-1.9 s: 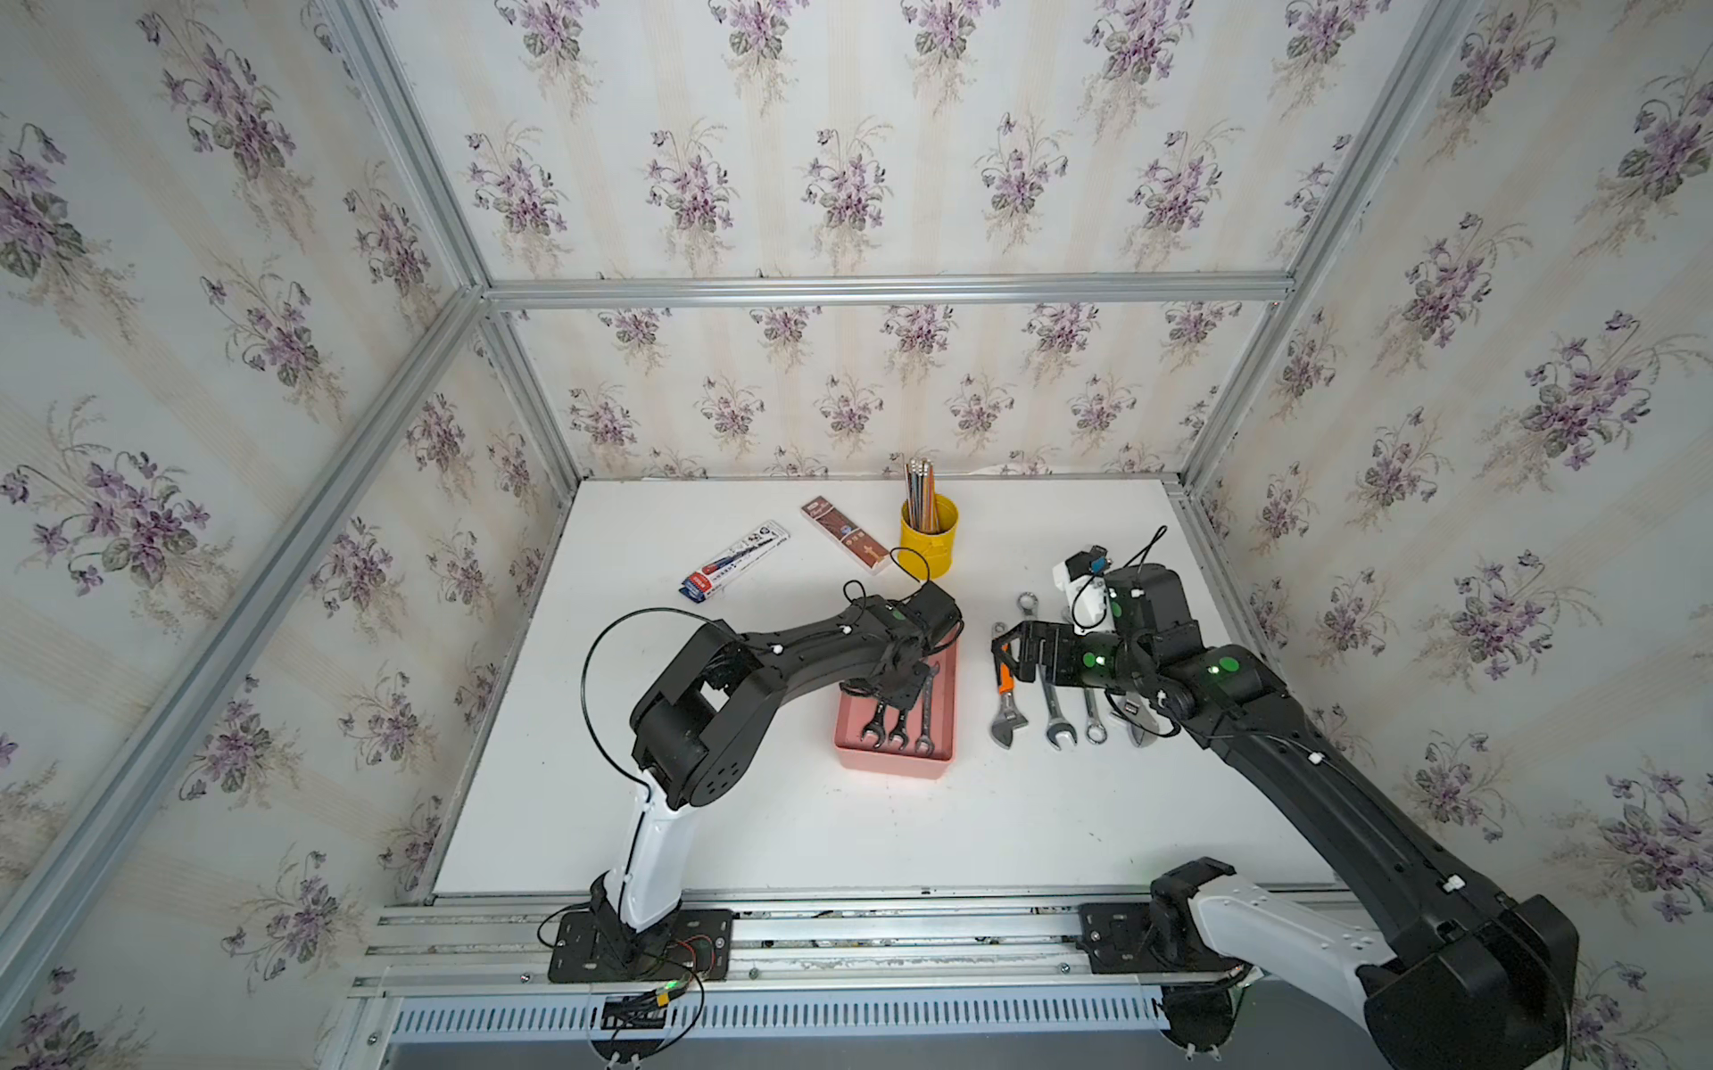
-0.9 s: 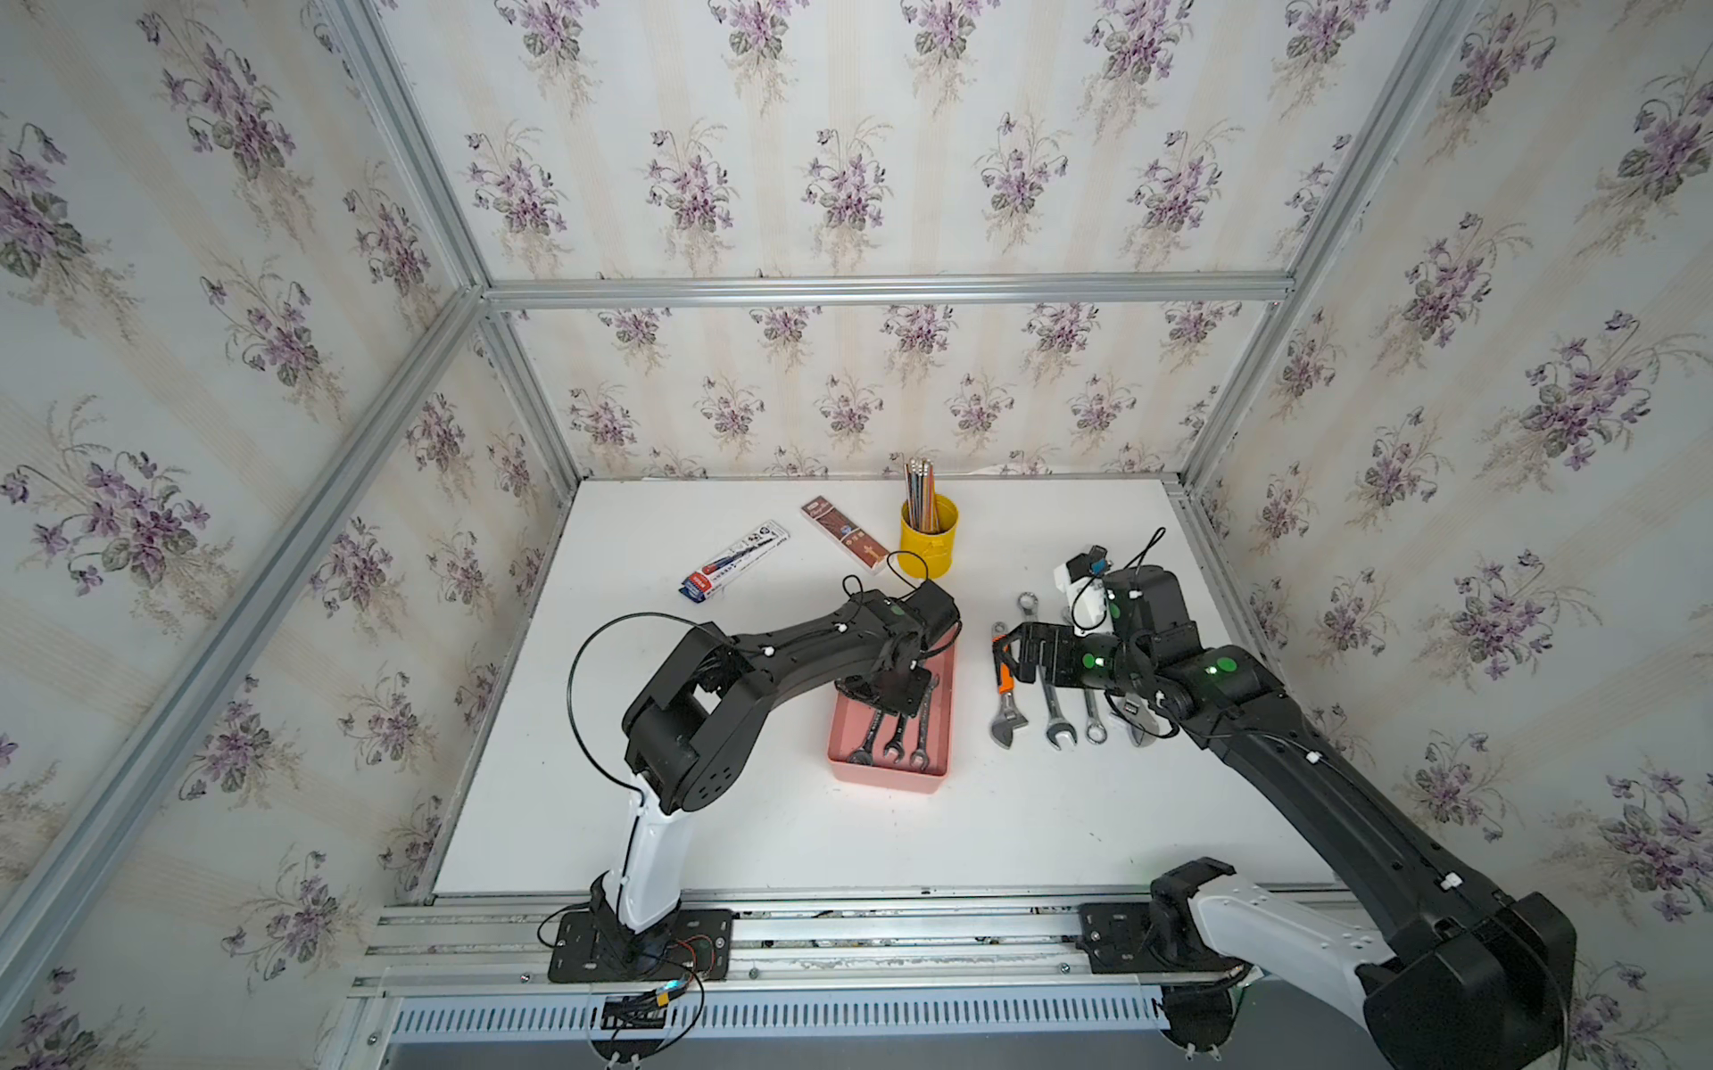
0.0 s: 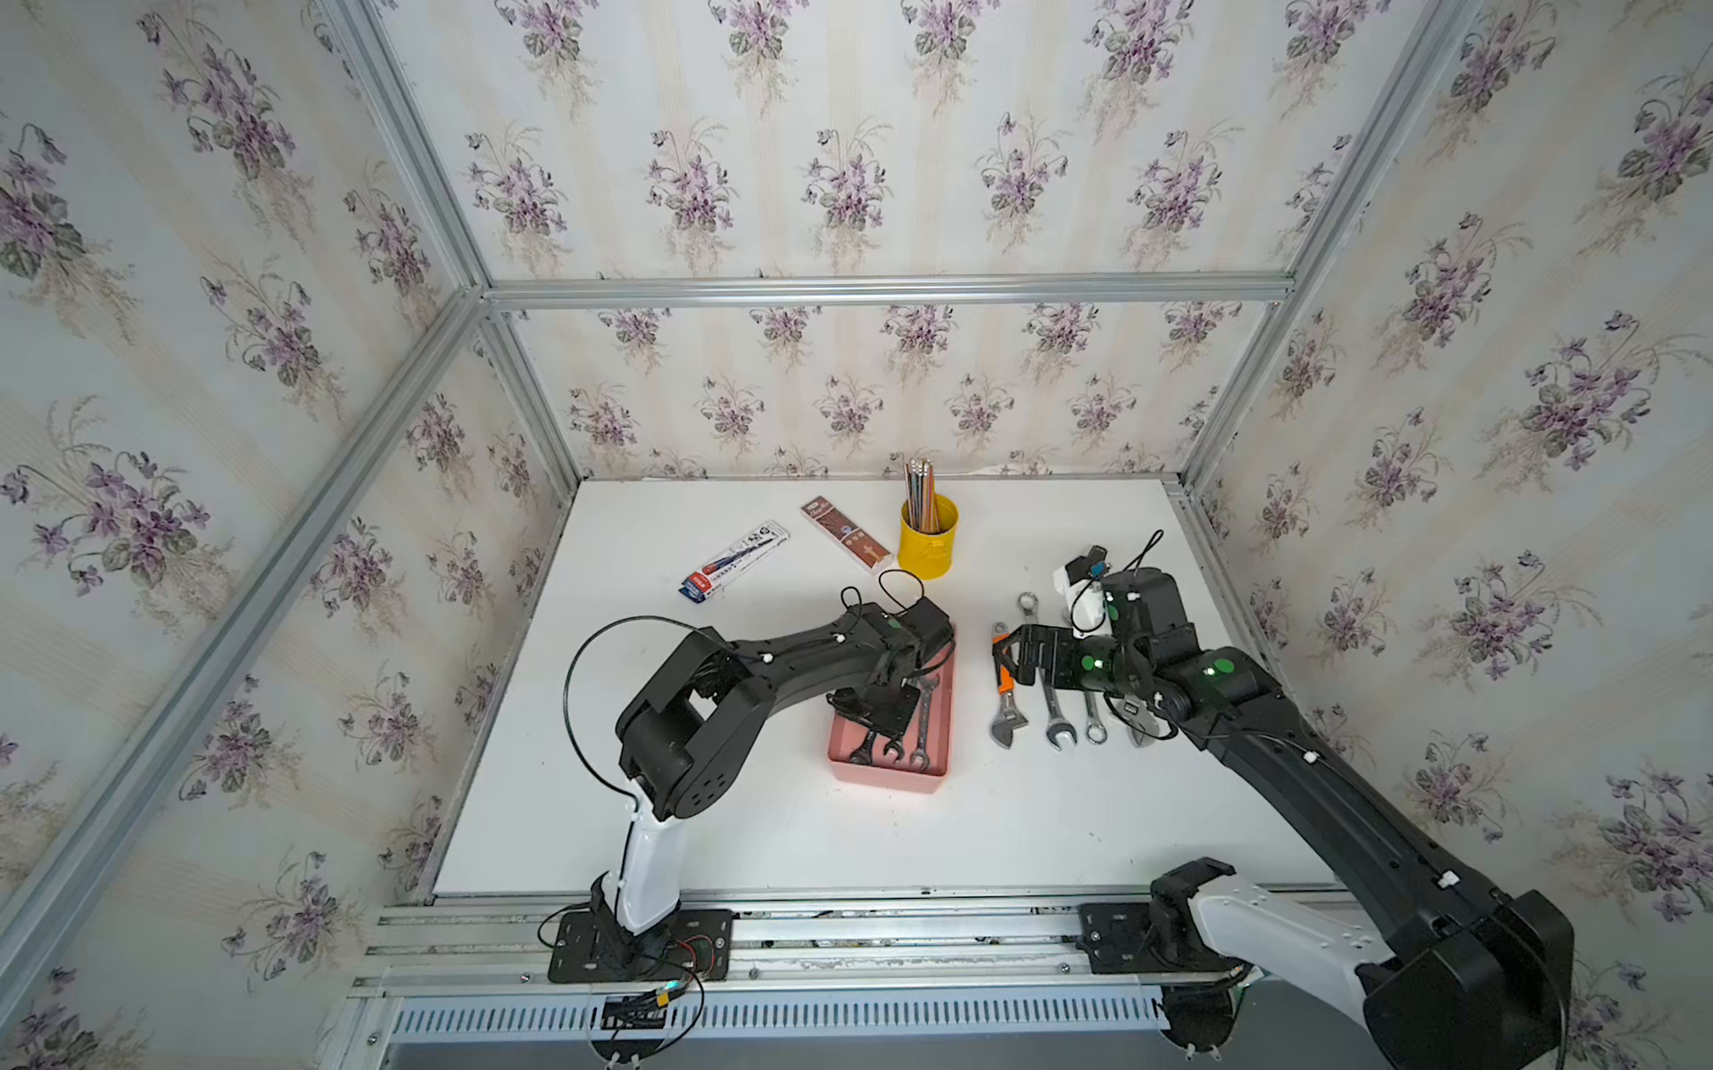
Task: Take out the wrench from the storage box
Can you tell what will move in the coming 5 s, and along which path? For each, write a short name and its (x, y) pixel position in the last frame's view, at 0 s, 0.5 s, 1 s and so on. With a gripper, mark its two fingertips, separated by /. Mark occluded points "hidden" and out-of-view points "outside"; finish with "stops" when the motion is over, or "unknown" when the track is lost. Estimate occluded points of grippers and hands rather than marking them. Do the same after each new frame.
large silver wrench: (878, 709) (880, 709) (881, 704) (884, 681) (865, 657) (800, 670) (777, 687) stops
robot's left gripper: (861, 717)/(885, 728) (872, 729)/(881, 733) (877, 713)/(886, 717) (878, 689)/(888, 693) (868, 655)/(877, 659) (781, 672)/(791, 675) (779, 697)/(788, 698) (768, 702)/(795, 705) (801, 650)/(835, 654) (876, 688)/(909, 696) (882, 714)/(914, 724)

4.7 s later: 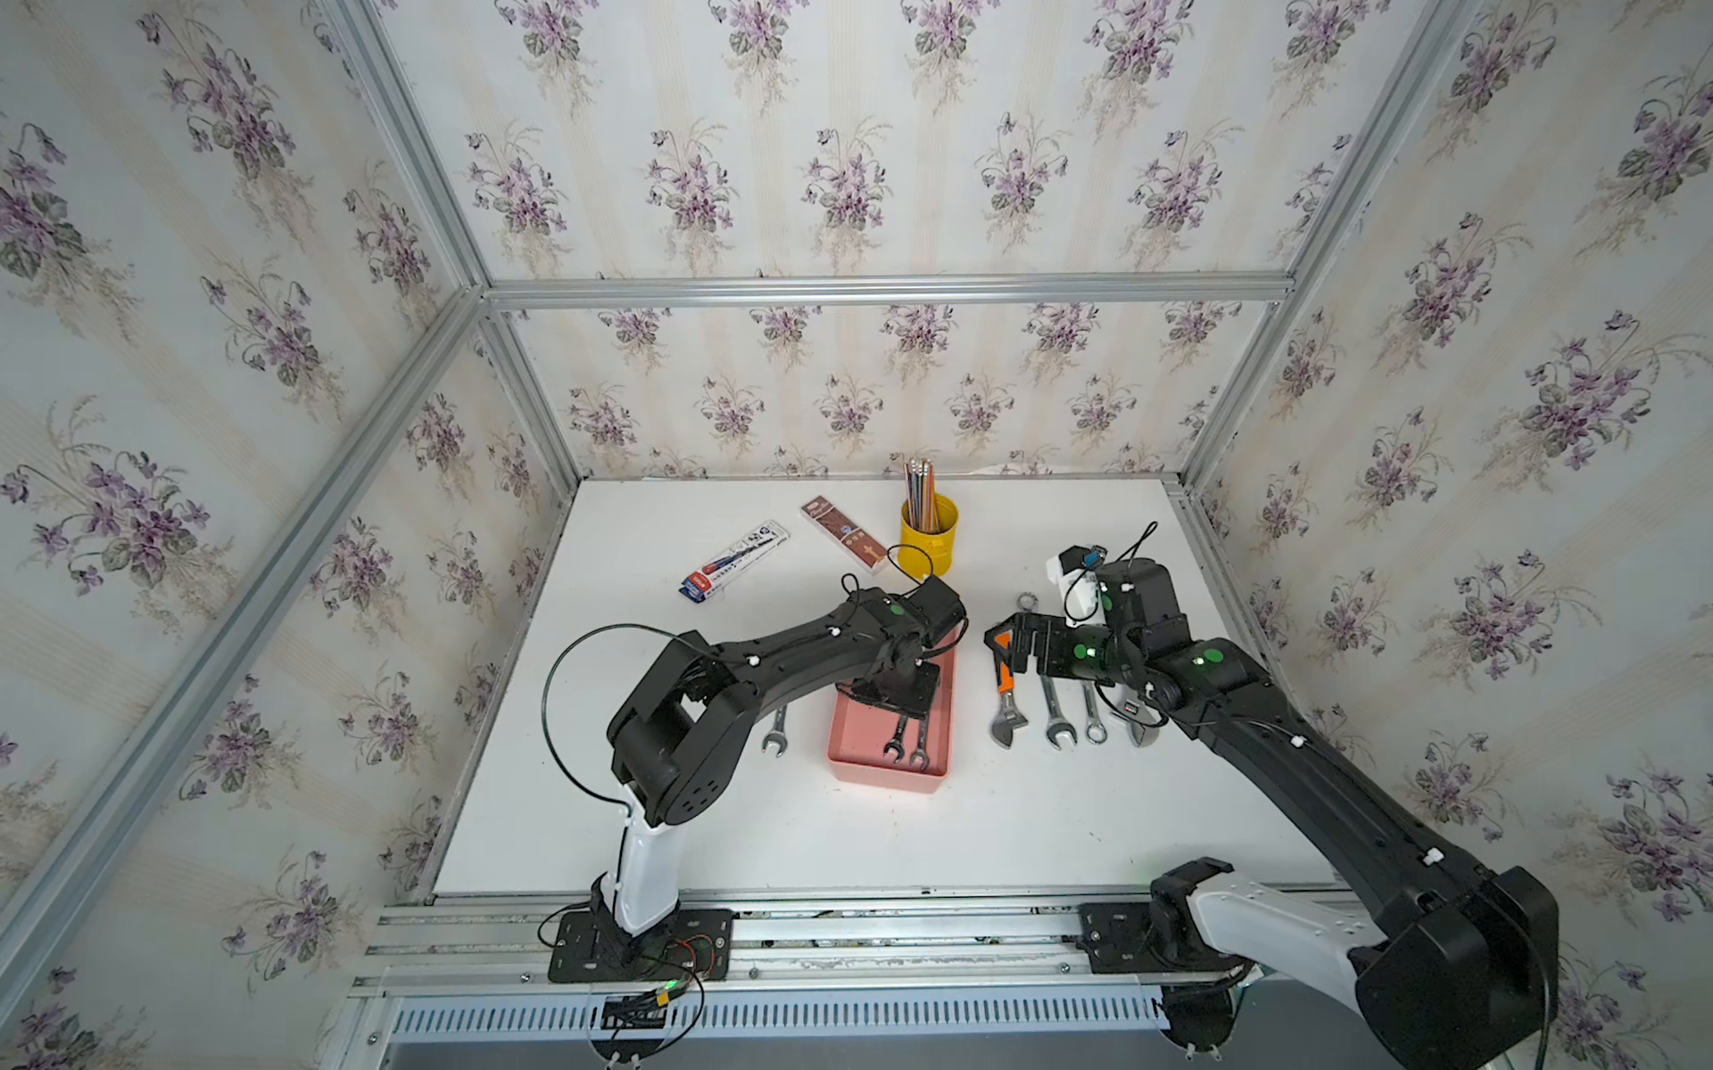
dark steel wrench: (905, 706) (906, 704) (902, 704) (893, 694) (849, 673) (765, 673) (748, 691) stops
robot's left gripper: (884, 698)/(916, 707) (883, 714)/(913, 724) (892, 716)/(902, 720) (890, 702)/(899, 706) (856, 670)/(866, 674) (755, 682)/(767, 684) (738, 707)/(749, 709) (731, 707)/(757, 710) (802, 655)/(838, 660) (899, 679)/(934, 686) (894, 713)/(928, 720)

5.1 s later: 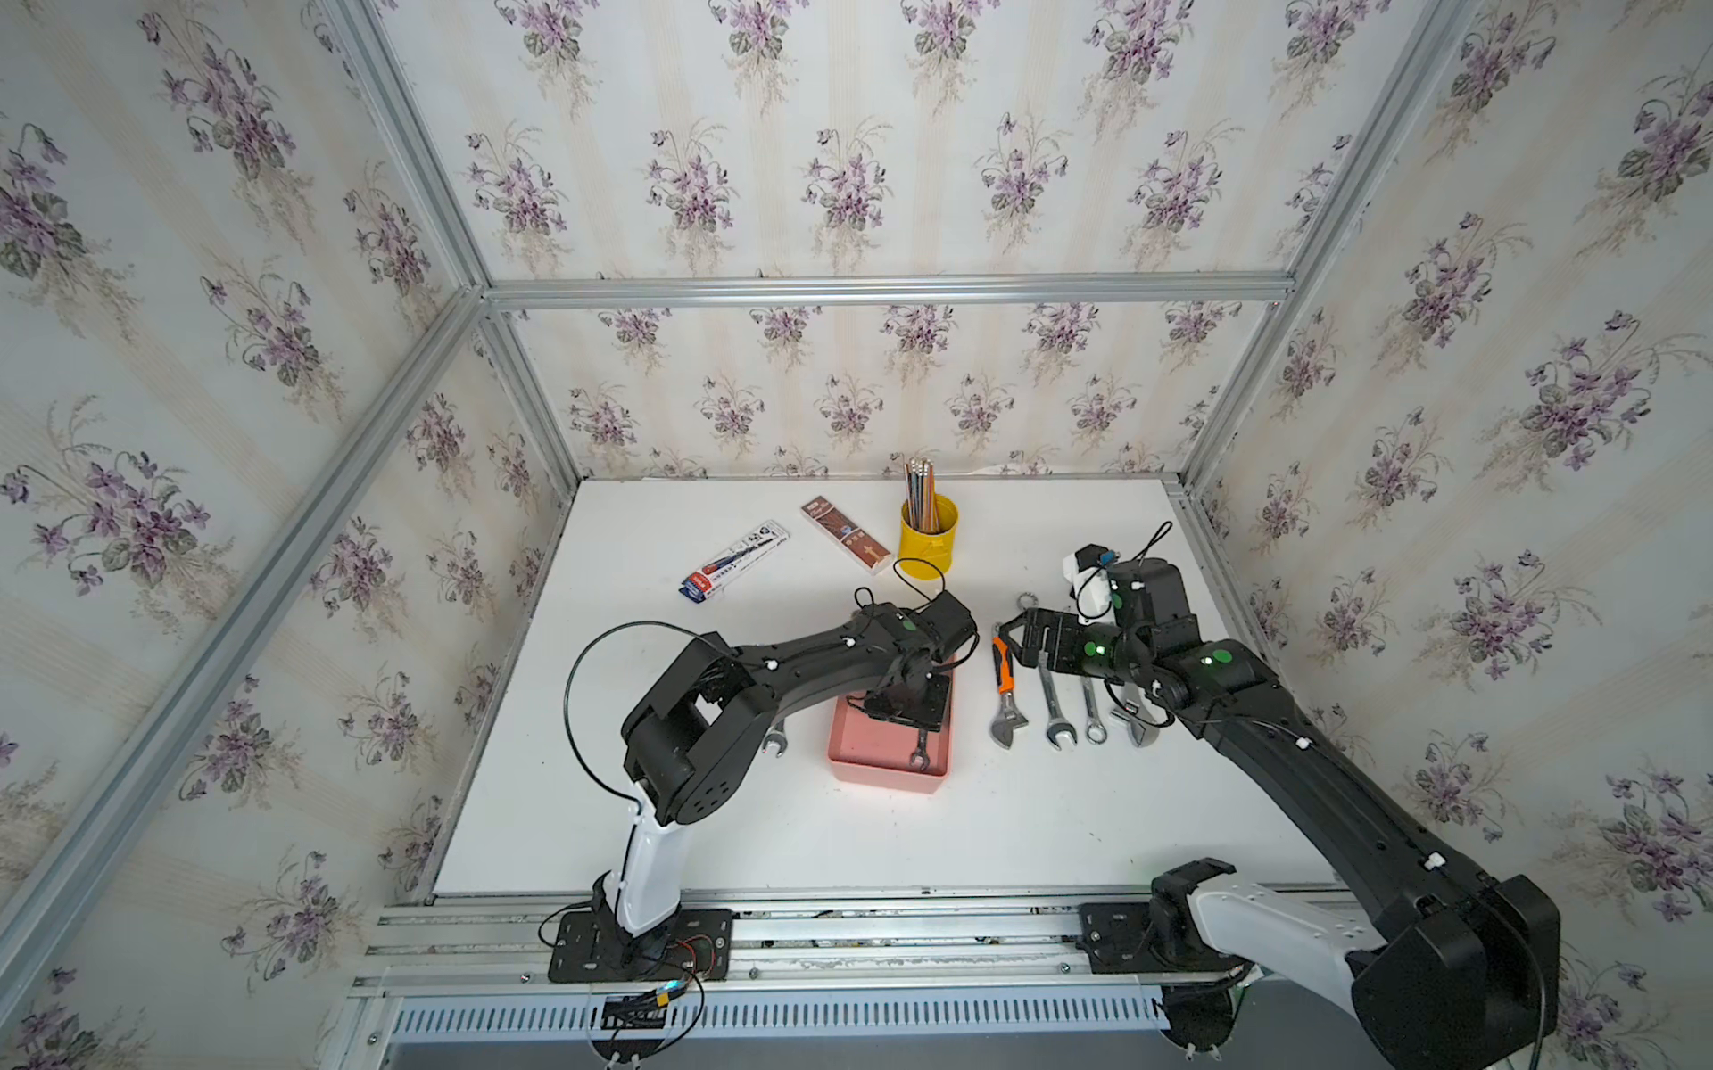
small silver wrench: (923, 720) (921, 716) (902, 711) (893, 709) (896, 709) (885, 711) (883, 684) (788, 686) (721, 709) (707, 714) (707, 714)
robot's left gripper: (897, 714)/(931, 722) (894, 712)/(927, 720) (881, 704)/(909, 711) (876, 709)/(898, 716) (892, 705)/(902, 708) (883, 703)/(892, 706) (886, 670)/(897, 673) (786, 671)/(798, 674) (707, 697)/(719, 699) (697, 696)/(723, 699) (669, 643)/(733, 647)
robot's right gripper: (1001, 632)/(1058, 640) (1000, 633)/(1056, 643) (998, 634)/(1053, 643) (997, 634)/(1053, 643) (997, 634)/(1053, 643) (997, 633)/(1053, 642) (997, 633)/(1053, 642) (991, 628)/(1045, 636) (991, 627)/(1043, 636) (990, 624)/(1043, 633) (1059, 598)/(1117, 611)

